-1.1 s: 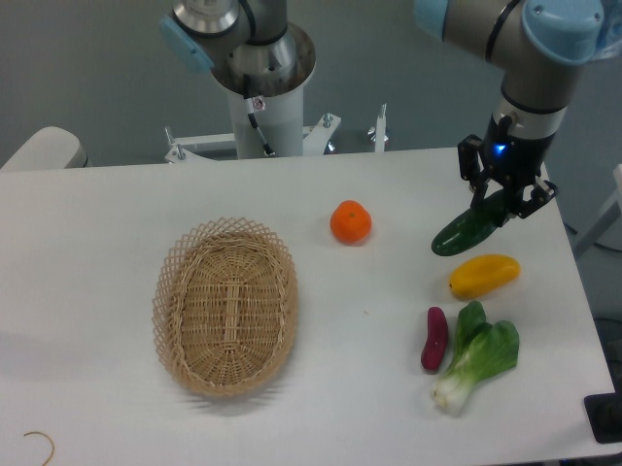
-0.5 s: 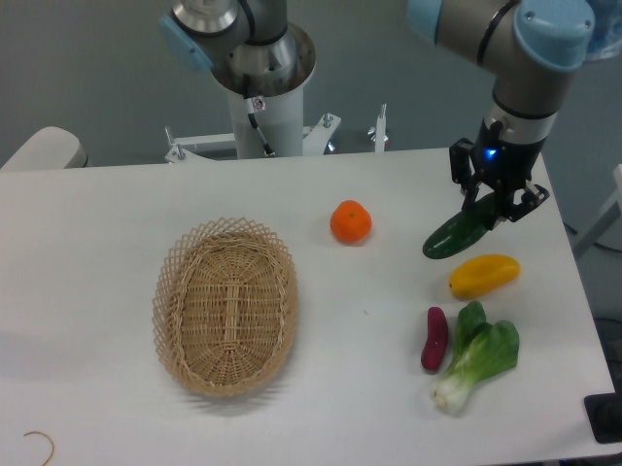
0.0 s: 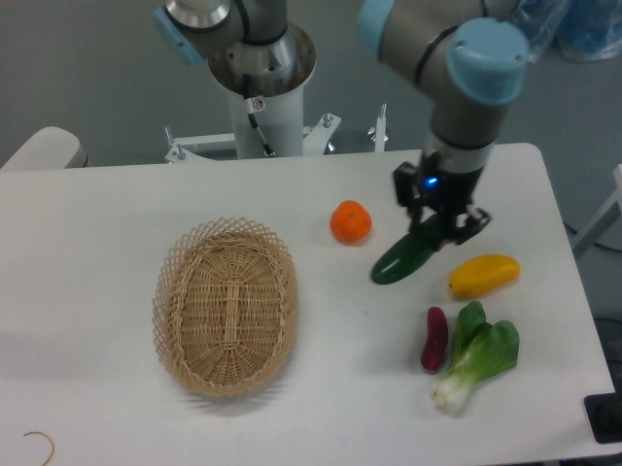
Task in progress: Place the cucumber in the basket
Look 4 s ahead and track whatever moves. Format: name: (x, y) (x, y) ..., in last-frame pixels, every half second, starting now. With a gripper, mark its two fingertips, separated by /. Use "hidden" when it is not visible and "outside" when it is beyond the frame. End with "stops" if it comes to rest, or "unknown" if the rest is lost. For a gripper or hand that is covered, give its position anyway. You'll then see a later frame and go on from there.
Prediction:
dark green cucumber: (417, 247) (306, 270) (236, 273) (215, 287) (212, 298) (214, 303) stops
gripper: (435, 243)/(425, 236) (323, 264)/(313, 258) (250, 260)/(241, 256) (222, 286)/(213, 281) (223, 289)/(213, 283) (250, 310)/(206, 285) (315, 324)/(263, 302) (428, 286)/(372, 263) (524, 233)/(467, 205)

